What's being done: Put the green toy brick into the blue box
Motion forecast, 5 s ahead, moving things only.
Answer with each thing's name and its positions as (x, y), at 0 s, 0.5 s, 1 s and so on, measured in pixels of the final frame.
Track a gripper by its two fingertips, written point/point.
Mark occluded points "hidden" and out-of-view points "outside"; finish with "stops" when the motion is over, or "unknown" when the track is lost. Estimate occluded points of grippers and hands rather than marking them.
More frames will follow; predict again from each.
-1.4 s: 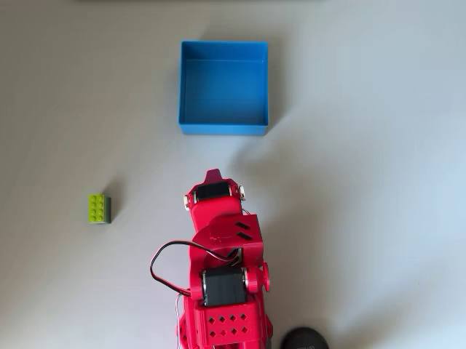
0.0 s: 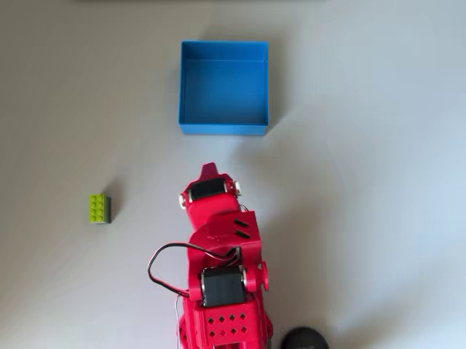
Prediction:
red robot gripper: (209, 164)/(210, 169) (184, 158)/(185, 163) (159, 152)/(161, 157) (132, 151)/(135, 158) (104, 165)/(110, 183) (89, 174)/(97, 205) (91, 184)/(98, 220) (95, 191)/(101, 224) (96, 194)/(101, 223) (96, 184)/(101, 209) (94, 152)/(102, 177)

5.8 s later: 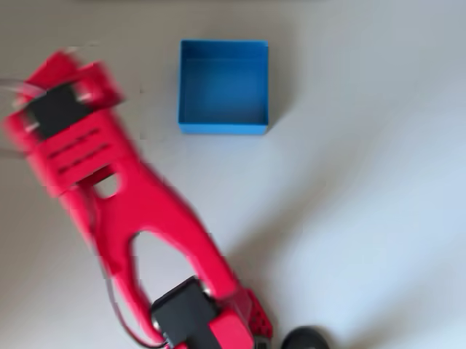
red robot gripper: (91, 101)/(102, 127) (165, 76)/(172, 102) (224, 57)/(228, 84) (222, 66)/(226, 92) (222, 73)/(226, 99) (221, 67)/(225, 101) (214, 66)/(219, 100) (205, 71)/(210, 102) (191, 98)/(194, 116) (206, 170)/(208, 176) (212, 180)/(213, 185)

